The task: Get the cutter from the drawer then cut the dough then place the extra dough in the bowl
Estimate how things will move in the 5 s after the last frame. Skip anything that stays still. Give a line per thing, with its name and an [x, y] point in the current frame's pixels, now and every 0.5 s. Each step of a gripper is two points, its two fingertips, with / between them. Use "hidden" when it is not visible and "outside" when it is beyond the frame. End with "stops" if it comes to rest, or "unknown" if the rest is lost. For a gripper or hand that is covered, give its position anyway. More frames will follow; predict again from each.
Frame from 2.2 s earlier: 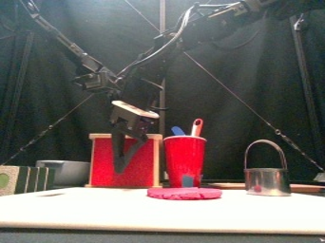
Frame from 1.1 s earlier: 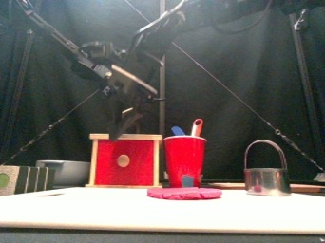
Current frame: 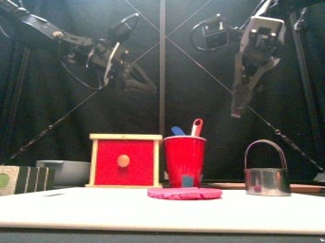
round metal cutter with handle: [267, 174] [267, 174] [267, 174] [253, 162] [238, 150] [215, 146] [186, 155] [184, 163] [182, 165] stops
robot's left gripper: [149, 80]/[150, 78] [142, 61]/[142, 57] [137, 65]/[137, 60] [133, 69]/[133, 65] [133, 73]/[133, 69] [114, 93]/[114, 90] [107, 93]/[107, 89] [105, 95]/[106, 91] stops
robot's right gripper: [232, 99]/[232, 111] [256, 120]/[253, 130] [259, 136]/[250, 144] [261, 146]/[252, 150] [241, 124]/[237, 130] [202, 105]/[200, 114] [176, 116]/[176, 123] [176, 128]/[177, 133] [171, 127]/[173, 132] [169, 135]/[172, 139] [157, 123]/[163, 132]

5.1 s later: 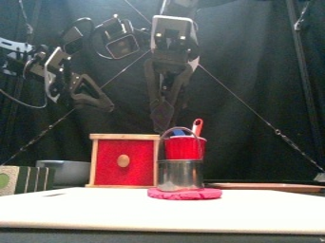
robot's left gripper: [105, 97]/[105, 93] [107, 93]/[108, 89] [114, 67]/[113, 62] [120, 64]/[112, 45] [141, 100]/[137, 81] [147, 123]/[147, 111] [154, 134]/[155, 125] [154, 132]/[152, 122] [154, 131]/[151, 122] [152, 136]/[148, 128] [152, 134]/[148, 129]
robot's right gripper: [157, 120]/[162, 129] [162, 80]/[165, 95] [202, 39]/[191, 69] [225, 58]/[206, 81] [208, 98]/[197, 113] [202, 114]/[194, 128] [201, 133]/[198, 147] [199, 129]/[195, 145] [197, 117]/[192, 135] [200, 134]/[196, 144] [197, 133]/[194, 143]

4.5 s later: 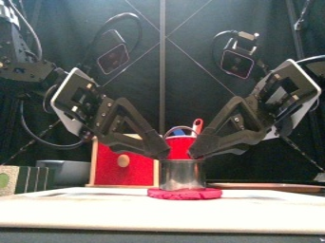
robot's left gripper: [152, 136]/[148, 128] [152, 134]/[148, 129] [149, 140]/[145, 136] [149, 141]/[145, 138] [148, 143]/[145, 139] [147, 149]/[142, 146] [145, 163]/[141, 162] [144, 167]/[140, 166] [140, 168]/[137, 166] [134, 170]/[130, 168] [134, 171]/[130, 169]
robot's right gripper: [200, 134]/[196, 144] [197, 133]/[194, 143] [197, 140]/[195, 146] [204, 155]/[202, 159] [214, 166]/[211, 170] [223, 177]/[221, 180] [225, 180]/[222, 183] [225, 181]/[223, 185] [224, 183]/[221, 187] [221, 185]/[219, 189] [223, 187]/[220, 190]

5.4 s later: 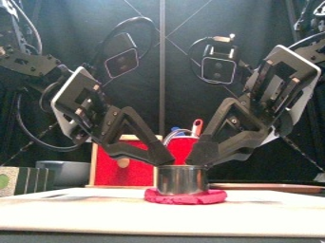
round metal cutter with handle: [182, 171] [182, 171] [182, 171] [184, 170] [193, 170] [190, 170] [187, 169] stops
flat pink dough: [185, 196] [185, 196] [185, 196] [187, 197] [194, 196] [191, 196] [187, 195] stops
robot's left gripper: [133, 173]/[129, 171] [133, 173]/[129, 171] [134, 172]/[131, 169] [139, 168]/[134, 164] [144, 154]/[139, 145] [146, 145]/[140, 137] [153, 138]/[150, 126] [156, 125]/[154, 113] [137, 133]/[128, 122] [137, 152]/[132, 149] [138, 151]/[134, 149]
robot's right gripper: [224, 188]/[221, 191] [223, 188]/[220, 191] [220, 186]/[217, 190] [216, 178]/[211, 184] [209, 172]/[205, 180] [208, 157]/[202, 168] [203, 144]/[195, 160] [191, 129]/[184, 146] [188, 128]/[181, 145] [187, 122]/[179, 142] [186, 123]/[179, 143]

